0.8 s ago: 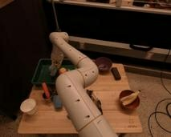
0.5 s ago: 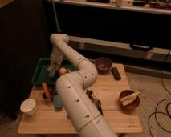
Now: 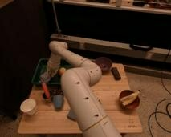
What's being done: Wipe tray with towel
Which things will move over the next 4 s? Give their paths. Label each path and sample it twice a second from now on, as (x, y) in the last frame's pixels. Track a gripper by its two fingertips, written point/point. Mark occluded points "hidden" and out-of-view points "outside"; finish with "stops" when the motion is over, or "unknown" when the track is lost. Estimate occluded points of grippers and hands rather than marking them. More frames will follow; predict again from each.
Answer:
gray towel: (45, 77) (50, 77) (54, 78) (53, 77) (51, 77) (49, 76) (46, 78) (50, 79) (54, 77)
robot's right gripper: (49, 76)/(50, 77) (50, 80)/(51, 80) (57, 78)/(58, 78) (61, 75)/(61, 75) (55, 74)/(56, 74) (54, 74)/(54, 74) (50, 77)/(51, 77) (52, 80)/(53, 80) (57, 77)/(58, 77)

